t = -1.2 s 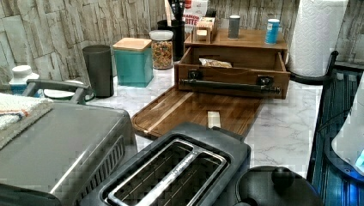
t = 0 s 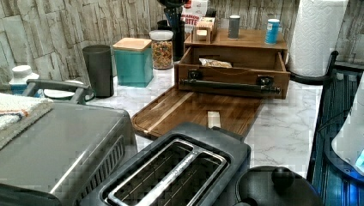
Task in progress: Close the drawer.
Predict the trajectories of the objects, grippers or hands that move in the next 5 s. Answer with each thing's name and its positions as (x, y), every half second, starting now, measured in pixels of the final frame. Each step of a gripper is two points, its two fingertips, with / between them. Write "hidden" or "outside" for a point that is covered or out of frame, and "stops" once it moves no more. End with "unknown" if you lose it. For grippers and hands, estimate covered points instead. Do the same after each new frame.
wooden drawer with black handle: (233, 71) (233, 71) (233, 71) (233, 71) (233, 71) (233, 71) (233, 71) (233, 71) (234, 69) (234, 66) (234, 60)
black robot gripper: (176, 39)/(179, 38) (181, 49)/(185, 48) (190, 59)/(194, 58) (196, 75)/(199, 74) (200, 88)/(204, 88) (206, 98)/(210, 98) (215, 101)/(218, 101) (223, 104)/(227, 104) (227, 94)/(231, 94) (226, 91)/(230, 90) (228, 83)/(231, 83)

